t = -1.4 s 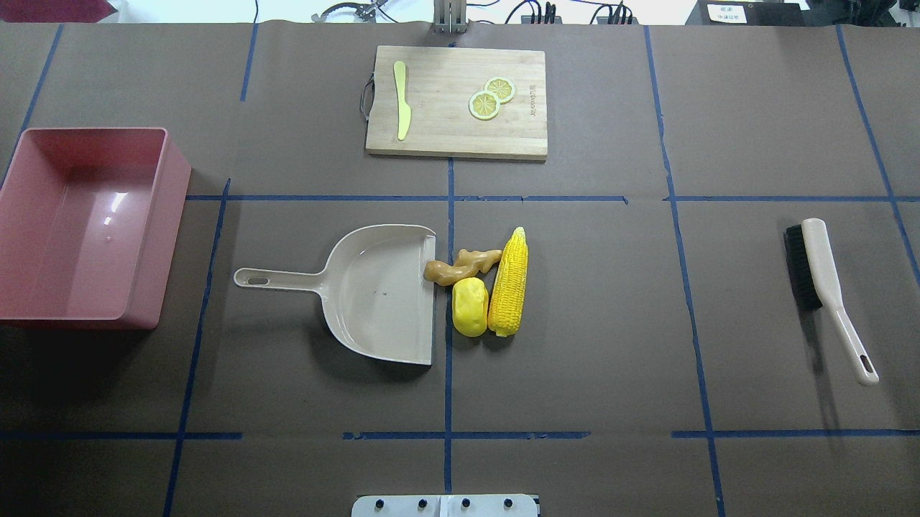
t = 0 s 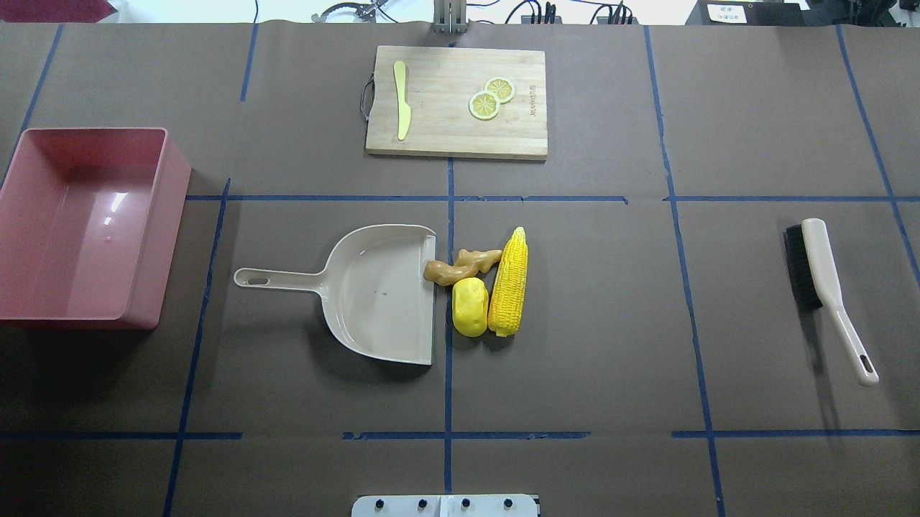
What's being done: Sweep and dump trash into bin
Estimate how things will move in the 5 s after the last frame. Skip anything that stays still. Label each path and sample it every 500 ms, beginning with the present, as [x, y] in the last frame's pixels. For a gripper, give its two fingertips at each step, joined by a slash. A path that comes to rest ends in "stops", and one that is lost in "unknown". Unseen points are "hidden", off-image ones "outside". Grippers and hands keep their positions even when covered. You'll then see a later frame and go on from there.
robot's left gripper: outside outside outside outside outside/[6, 178] [64, 134]/[101, 173] [118, 145]/[151, 189] [139, 147]/[171, 192] [149, 156]/[179, 202] [157, 166]/[186, 212] [160, 169]/[188, 215]
robot's right gripper: outside outside outside outside outside outside [909, 219]/outside [872, 280]/outside [839, 304]/[897, 309] [822, 316]/[879, 320] [806, 326]/[861, 328]

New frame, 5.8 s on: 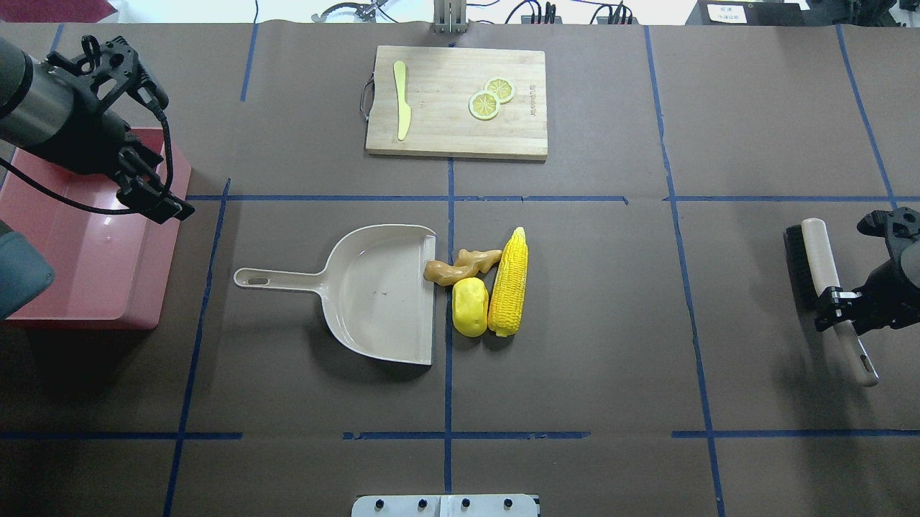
white brush with black bristles: [825, 287] [823, 283] [820, 277] [815, 268] [817, 262] [818, 253] [814, 242] [810, 235] [807, 233] [804, 234] [799, 236]
robot's left gripper: [161, 169]/[189, 215] [162, 170]/[190, 216] [165, 171]/[185, 222] [194, 196]/[199, 253] [233, 219]/[232, 276] [268, 228]/[267, 284] [280, 247]/[277, 301] [279, 252]/[276, 305] [284, 264]/[281, 313] [291, 279]/[289, 309] [284, 276]/[282, 294]
robot's right gripper: [813, 329]/[842, 333] [818, 331]/[834, 333] [806, 321]/[822, 322] [805, 314]/[821, 316] [806, 309]/[822, 311] [810, 301]/[827, 303] [800, 285]/[818, 288] [797, 282]/[815, 285] [795, 281]/[812, 284] stops

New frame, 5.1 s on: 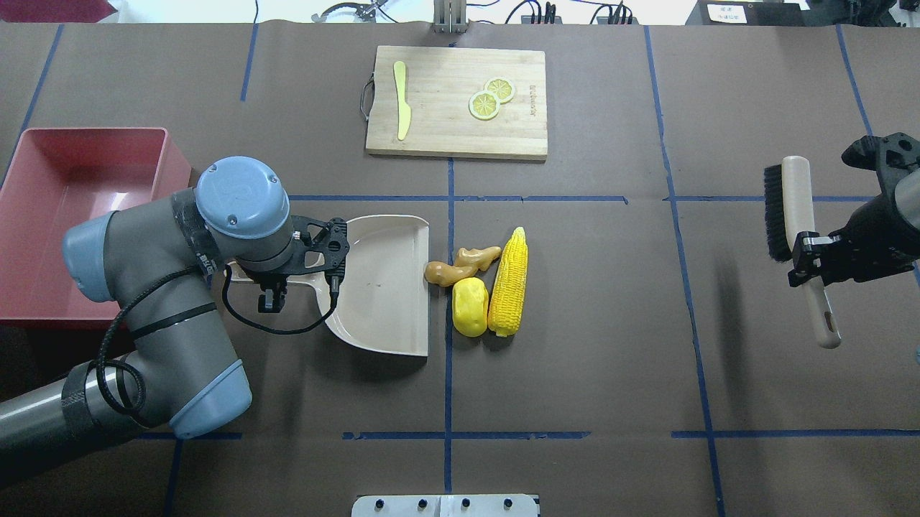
white brush with black bristles: [798, 237] [752, 253] [687, 259] [639, 275] [598, 280] [554, 283] [524, 300] [494, 302] [463, 302] [432, 294] [428, 293]
brown ginger root: [461, 266] [459, 263] [461, 264] [461, 264] [461, 264] [461, 264] [459, 263] [433, 255] [405, 247] [385, 243] [385, 243]
yellow corn cob: [509, 283] [509, 283] [509, 283] [509, 283] [509, 283] [509, 283] [497, 286] [467, 293] [436, 300] [405, 298] [403, 300]
yellow lemon-like toy: [470, 307] [470, 307] [470, 307] [470, 307] [470, 307] [470, 307] [465, 309] [436, 316] [405, 323] [383, 322] [375, 322]
robot's right gripper: [785, 284]/[802, 287] [735, 301]/[752, 303] [680, 305]/[698, 306] [631, 319]/[648, 319] [593, 324]/[610, 324] [552, 326]/[568, 325] [522, 342]/[538, 340] [489, 354]/[505, 351] [458, 347]/[475, 344] [428, 337]/[444, 334] [422, 336]/[439, 333]

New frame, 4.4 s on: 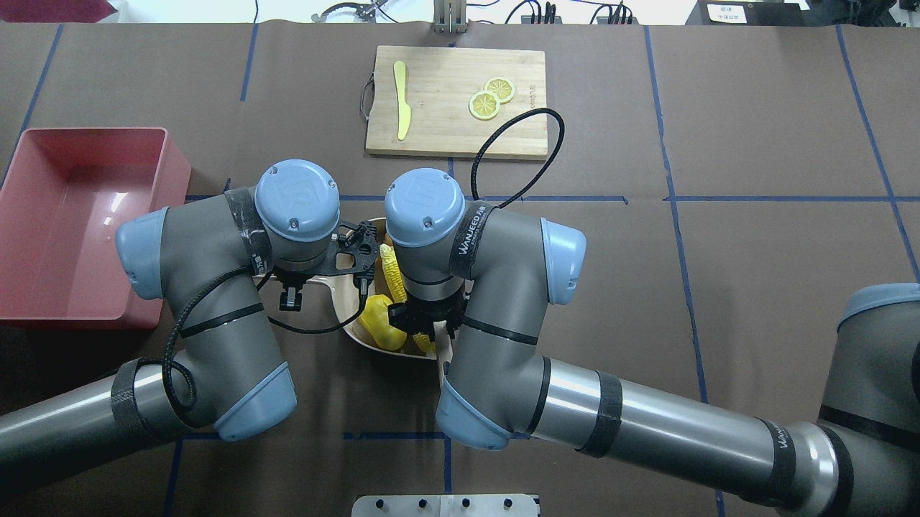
beige dustpan: [377, 284] [377, 284] [378, 284] [380, 284] [383, 285] [398, 285] [396, 269] [382, 240] [334, 190] [239, 137] [139, 119]
white brush with black bristles: [433, 294] [428, 293] [440, 288] [454, 282] [471, 276] [522, 258] [610, 224] [693, 225] [773, 231] [812, 243] [822, 252]
brown ginger root: [385, 243] [385, 243] [389, 244] [394, 246] [400, 248] [410, 252] [404, 238] [389, 208] [341, 158] [245, 107] hidden
yellow corn cob: [405, 297] [403, 300] [405, 301] [407, 301] [412, 302] [427, 301] [425, 281] [413, 251] [366, 198] [271, 144] [163, 124]
yellow lemon-like toy: [384, 322] [376, 322] [376, 321] [377, 321] [380, 321] [395, 322] [396, 306] [383, 278] [334, 228] [243, 178] [141, 159]
robot's left gripper: [295, 272]/[293, 291] [296, 272]/[294, 291] [297, 273]/[295, 292] [299, 272]/[296, 291] [306, 275]/[304, 293] [324, 287]/[323, 305] [320, 278]/[320, 295] [306, 255]/[307, 272] [263, 226]/[264, 244] [151, 179]/[156, 198] [50, 181]/[57, 198]
robot's right gripper: [430, 337]/[447, 335] [423, 336]/[439, 333] [425, 334]/[442, 332] [454, 332]/[470, 330] [466, 318]/[482, 316] [518, 297]/[536, 297] [593, 266]/[612, 266] [682, 268]/[702, 266] [769, 283]/[788, 281] [813, 290]/[832, 288] [822, 306]/[839, 305]

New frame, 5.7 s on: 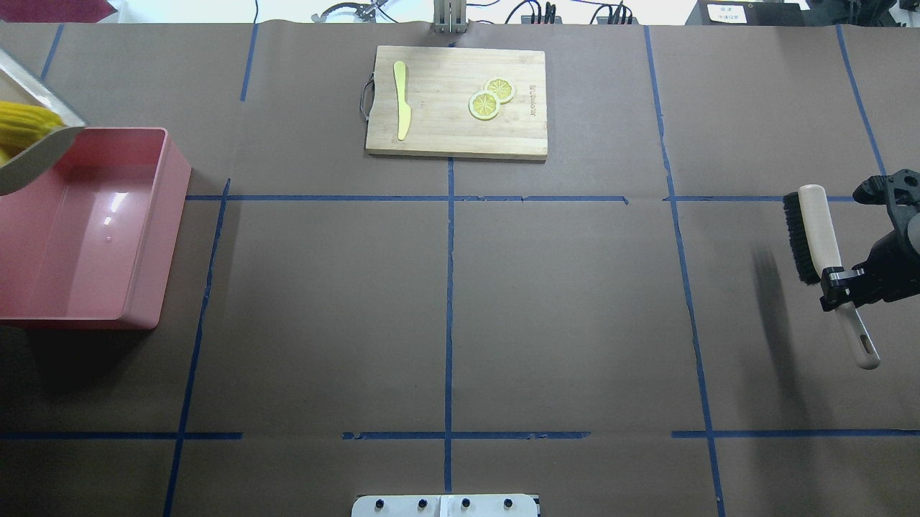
beige dustpan: [7, 122] [5, 154] [3, 187] [3, 223] hidden hidden hidden [3, 223] [4, 211] [7, 189] [27, 184]
white brush with black bristles: [825, 261] [826, 263] [826, 265] [825, 267] [825, 268] [824, 269] [827, 270] [834, 281] [835, 289] [830, 289] [826, 287]
brown ginger root: hidden hidden hidden [1, 240] hidden [89, 215] [94, 211] stops
yellow corn cob: [11, 122] hidden hidden hidden hidden [132, 234] [138, 236] stops
yellow lemon-like toy: [0, 154] hidden hidden hidden hidden [73, 299] [48, 288] [36, 283] stops
robot's right gripper: [818, 308]/[835, 308] [819, 310]/[836, 310] [820, 311]/[837, 311] [819, 313]/[836, 313] [818, 314]/[835, 315] [817, 314]/[834, 314] [817, 314]/[834, 314] [829, 327]/[846, 328] [830, 335]/[847, 336] [822, 332]/[837, 333] [819, 330]/[835, 331]

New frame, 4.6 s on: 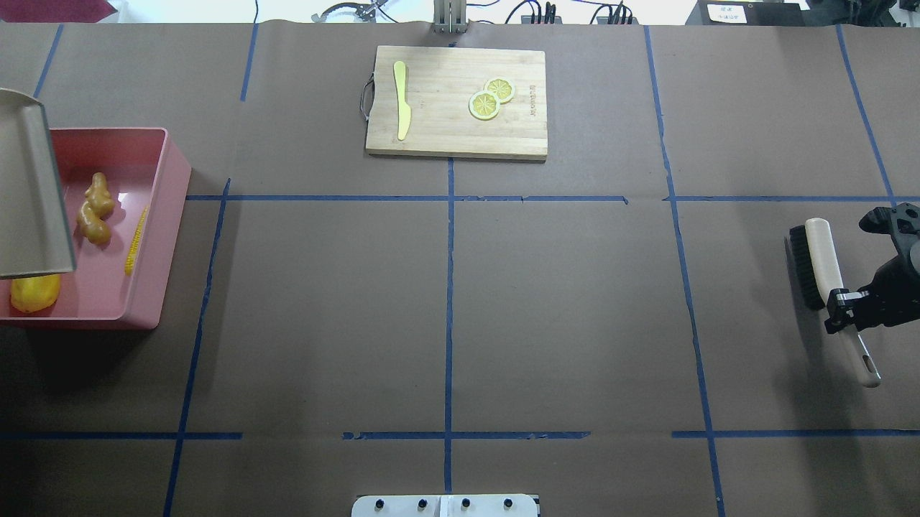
beige dustpan: [7, 187] [29, 184] [48, 183] [91, 193] [162, 209] [247, 230] [305, 243] [339, 257] [353, 276] [360, 283] [364, 285]
white brush with black bristles: [829, 289] [823, 288] [806, 290] stops
robot's left gripper: outside outside outside outside [70, 216]/[67, 240] [167, 237]/[164, 258] [230, 240]/[229, 260] [261, 254]/[260, 273] [276, 269]/[274, 287] [286, 277]/[284, 295] [295, 272]/[291, 298]
robot's right gripper: [822, 332]/[837, 333] [818, 330]/[834, 331] [806, 325]/[850, 328] [810, 300]/[865, 303] [834, 239]/[891, 246] [844, 226]/[900, 232] [889, 210]/outside outside stops

